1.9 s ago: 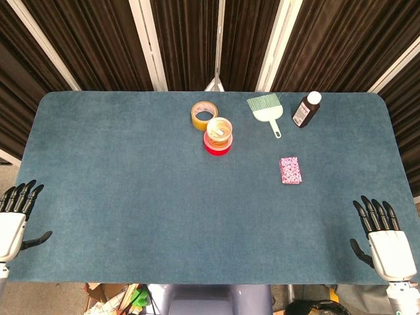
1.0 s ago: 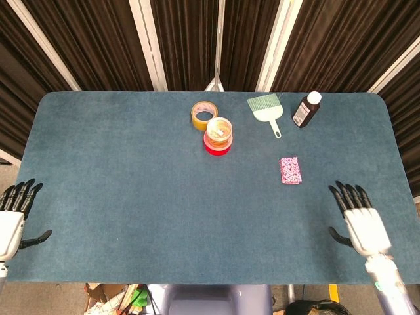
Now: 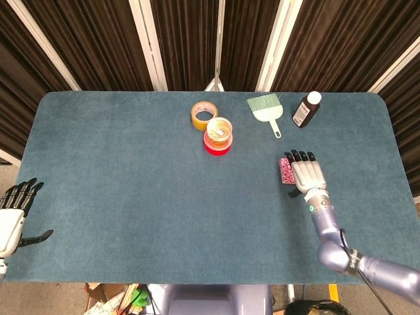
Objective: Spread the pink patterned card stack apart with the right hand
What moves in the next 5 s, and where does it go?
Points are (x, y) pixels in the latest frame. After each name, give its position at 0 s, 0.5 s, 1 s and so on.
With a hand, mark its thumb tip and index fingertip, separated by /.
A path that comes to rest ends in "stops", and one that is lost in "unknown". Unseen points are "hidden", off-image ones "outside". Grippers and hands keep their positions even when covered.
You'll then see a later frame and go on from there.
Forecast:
pink patterned card stack: (290, 170) (290, 170) (290, 170) (290, 170) (289, 171) (289, 171) (284, 172) (272, 188) (265, 202) (262, 207) (262, 207)
right robot hand: (289, 194)/(285, 153) (288, 191)/(286, 152) (288, 189)/(288, 152) (288, 187)/(288, 154) (287, 185)/(289, 156) (287, 185)/(289, 157) (282, 187)/(282, 157) (273, 203)/(268, 172) (267, 218)/(260, 186) (263, 224)/(253, 191) (267, 211)/(257, 176)

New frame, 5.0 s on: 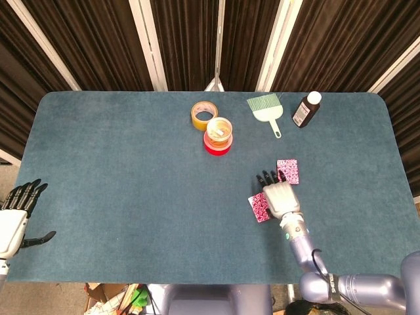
pink patterned card stack: (287, 171) (287, 171) (287, 171) (287, 171) (288, 171) (288, 170) (284, 169) (285, 178) (306, 194) (301, 201) (301, 201)
right robot hand: (267, 211)/(257, 176) (289, 194)/(285, 159) (287, 190)/(285, 157) (285, 188)/(283, 156) (287, 186)/(286, 157) (288, 184)/(286, 156) (285, 184)/(283, 154) (286, 194)/(283, 162) (308, 210)/(306, 178) (309, 216)/(305, 181) (315, 218)/(313, 181)

